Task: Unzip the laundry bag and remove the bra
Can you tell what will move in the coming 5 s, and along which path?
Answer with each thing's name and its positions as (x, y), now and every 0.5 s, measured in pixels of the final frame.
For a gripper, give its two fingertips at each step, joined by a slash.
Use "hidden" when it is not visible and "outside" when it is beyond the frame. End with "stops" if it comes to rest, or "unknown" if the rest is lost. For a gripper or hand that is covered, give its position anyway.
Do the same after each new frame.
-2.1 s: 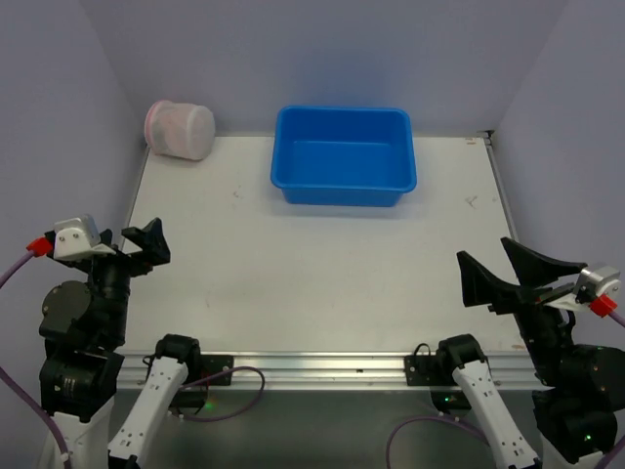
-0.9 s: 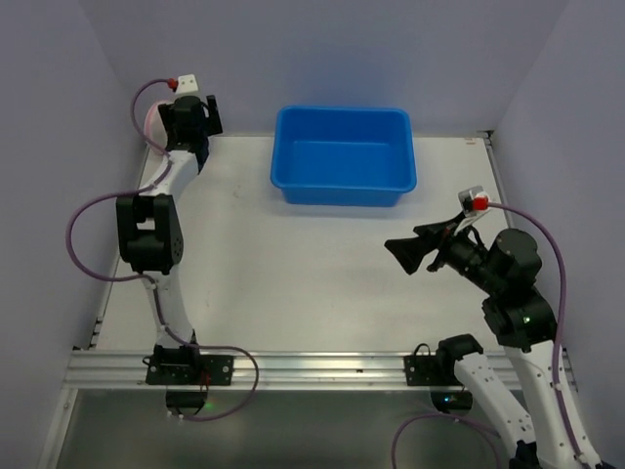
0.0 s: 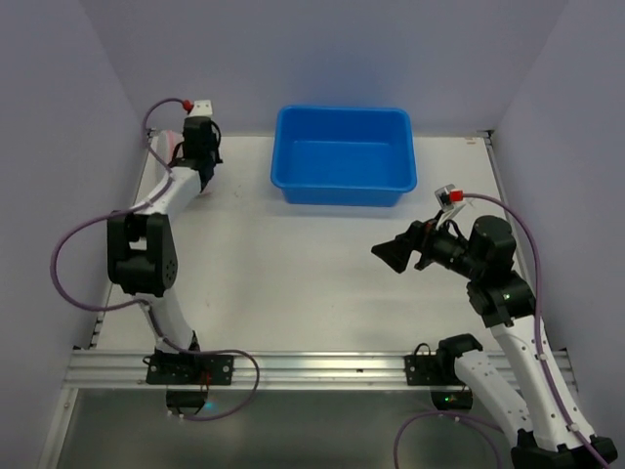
white mesh laundry bag with pink trim: (186, 161) (277, 253) (279, 263) (268, 257) (256, 246) (246, 232) (290, 257) (308, 261) (308, 261) (309, 261) (316, 263)
robot's left gripper: (207, 151)/(207, 151) (297, 254)/(298, 254) (283, 256)/(318, 263) (239, 234)/(267, 231) (253, 233)/(253, 233) (224, 202)/(224, 202) (307, 236)/(307, 236) (325, 242)/(356, 260) (264, 214)/(301, 217) (260, 245)/(285, 245) (286, 259)/(294, 259)
robot's right gripper: (374, 248)/(395, 238) (377, 253)/(398, 242) (378, 255)/(400, 246) (375, 254)/(396, 247) (370, 259)/(391, 252) (367, 261)/(388, 254) (373, 263)/(395, 256) (394, 267)/(419, 266) (380, 268)/(403, 266) (367, 270)/(388, 266) (360, 273)/(379, 268)

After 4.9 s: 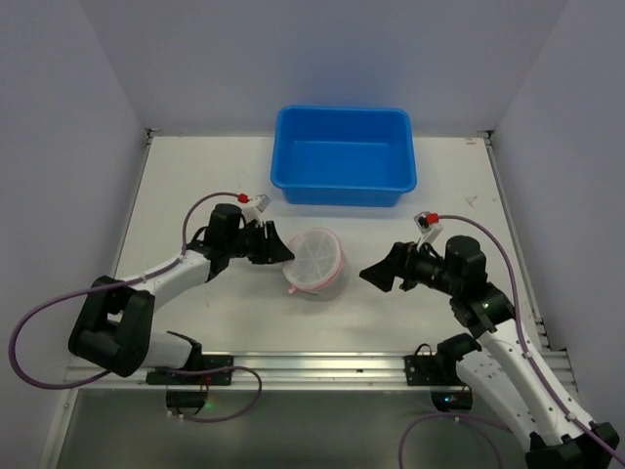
white mesh laundry bag with pink trim: (315, 263) (317, 266) (313, 260) (305, 252) (304, 250) (304, 250) (306, 252) stops
robot's left gripper: (286, 256)/(294, 256) (287, 268)/(296, 267) (301, 259)/(301, 259) (292, 250)/(292, 250) (291, 251)/(291, 251) (291, 251)/(291, 251) (291, 253)/(291, 253) (288, 261)/(288, 261) (284, 239)/(306, 231) (276, 265)/(297, 253) (294, 257)/(294, 257)
robot's right gripper: (361, 273)/(380, 268) (357, 276)/(376, 270) (339, 293)/(358, 281) (317, 298)/(332, 291) (311, 283)/(322, 281) (313, 275)/(319, 274) (326, 270)/(326, 270) (347, 264)/(347, 264) (321, 280)/(321, 280) (298, 271)/(298, 271) (301, 274)/(301, 274)

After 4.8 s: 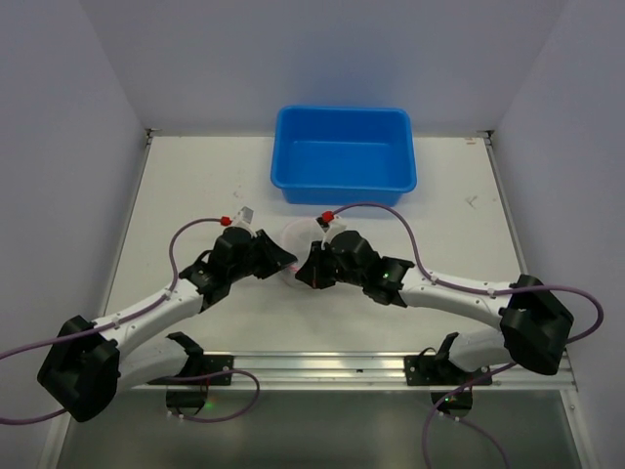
robot's left gripper: (291, 260)/(295, 258) (292, 257)/(292, 257) (289, 241)/(297, 240) (265, 233)/(291, 224) (256, 267)/(279, 253) (278, 259)/(284, 255) (273, 252)/(273, 252) (288, 230)/(300, 228) (254, 238)/(281, 227) (276, 252)/(279, 250) (275, 250)/(275, 250)
robot's right gripper: (297, 274)/(297, 274) (346, 257)/(346, 257) (340, 271)/(340, 271) (305, 269)/(305, 269) (289, 275)/(289, 275) (286, 278)/(286, 278) (330, 262)/(330, 262) (323, 276)/(323, 276) (291, 270)/(291, 270) (283, 271)/(283, 271) (322, 278)/(322, 278)

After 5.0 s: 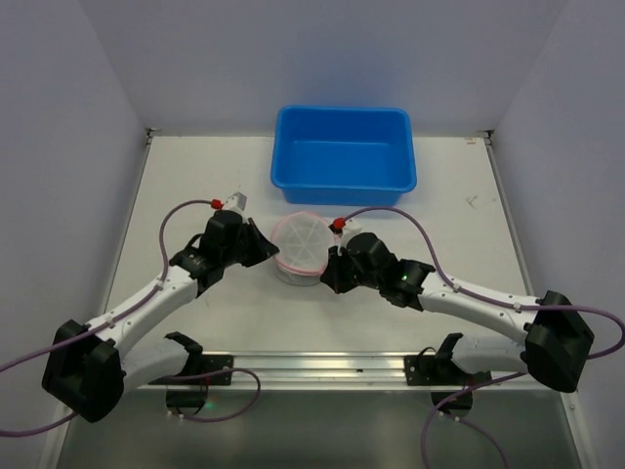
white mesh laundry bag with pink trim: (304, 248) (308, 247) (311, 245) (312, 248) (312, 249) (312, 249) (312, 249) (312, 248) (325, 251) (334, 255) (337, 257)
robot's left gripper: (277, 249)/(277, 249) (275, 224)/(302, 217) (284, 251)/(289, 249) (291, 250)/(291, 250) (278, 276)/(302, 268) (260, 271)/(281, 261) (270, 270)/(289, 262) (278, 267)/(288, 263) (282, 270)/(283, 269) stops
robot's right gripper: (322, 278)/(322, 278) (293, 274)/(293, 274) (288, 269)/(288, 269) (324, 270)/(324, 270) (339, 272)/(358, 265) (306, 254)/(327, 237) (299, 269)/(309, 257) (302, 253)/(302, 253) (364, 248)/(365, 248) (370, 267)/(395, 267) (301, 253)/(327, 241)

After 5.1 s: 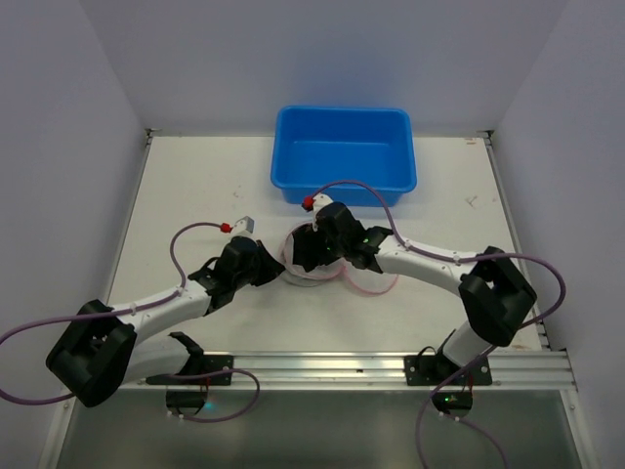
white mesh laundry bag with pink trim: (338, 257) (335, 258) (333, 273) stops
black bra: (311, 246) (311, 246) (309, 243) (304, 201) (315, 122) (312, 152) (313, 161) stops
robot's right gripper: (300, 259)/(324, 247) (316, 254)/(316, 254) (319, 251)/(319, 251) (320, 202)/(320, 202) (323, 105)/(323, 105) (317, 156)/(317, 156) (307, 157)/(333, 155) (307, 206)/(334, 191) (298, 265)/(322, 250) (297, 264)/(311, 255) (311, 264)/(311, 264)

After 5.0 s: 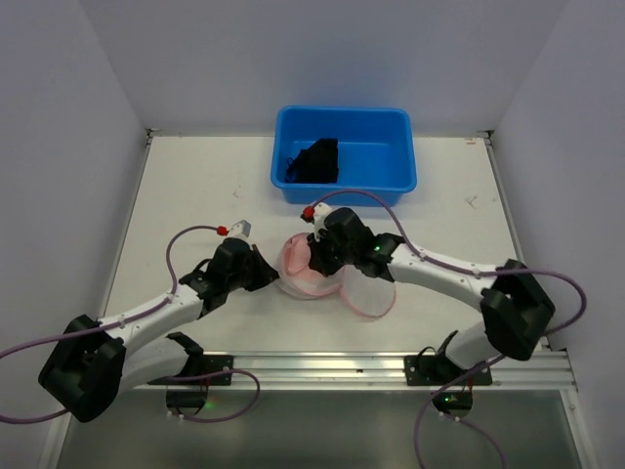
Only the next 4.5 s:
white mesh laundry bag with pink trim: (335, 275) (320, 278) (340, 278) (340, 278) (340, 278) (343, 278) (343, 278) (340, 278) (333, 279) (327, 279)
pink bra: (308, 261) (306, 261) (313, 153) (358, 117) (366, 165) stops
robot's left gripper: (278, 274)/(278, 274) (283, 272)/(283, 272) (281, 282)/(281, 282) (281, 281)/(281, 281) (282, 283)/(282, 283) (267, 278)/(289, 272) (270, 248)/(296, 247) (286, 269)/(295, 268) (272, 278)/(272, 278) (269, 277)/(269, 277)
robot's right gripper: (311, 264)/(311, 264) (313, 260)/(313, 260) (331, 168)/(331, 168) (365, 112)/(365, 112) (354, 156)/(379, 158) (376, 163)/(407, 166) (363, 269)/(386, 274) (356, 273)/(377, 279) (374, 258)/(401, 266) (368, 277)/(390, 284)

